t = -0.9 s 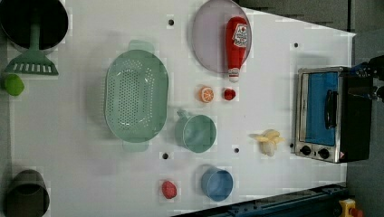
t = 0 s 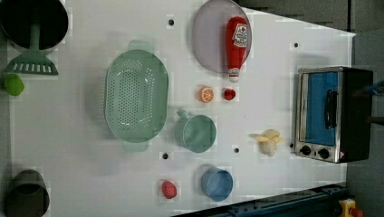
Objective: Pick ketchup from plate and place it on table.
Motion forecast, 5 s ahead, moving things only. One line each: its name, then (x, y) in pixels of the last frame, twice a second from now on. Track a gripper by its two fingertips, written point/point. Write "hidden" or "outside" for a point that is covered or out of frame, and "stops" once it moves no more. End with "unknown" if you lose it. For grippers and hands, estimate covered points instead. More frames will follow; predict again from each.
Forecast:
red ketchup bottle: (237, 47) (237, 47) (237, 47) (237, 47) (238, 46) (239, 45) (246, 44) (270, 46) (294, 48) (324, 62) (306, 96)
black robot gripper: (353, 94)/(367, 120) (287, 78)/(306, 98) (258, 68)/(277, 81) (239, 65)/(259, 71) (235, 56)/(254, 61) (231, 48)/(249, 51) (233, 42)/(252, 44) (255, 43)/(278, 46) (277, 44)/(303, 48) (307, 57)/(335, 60) (289, 92)/(316, 95)

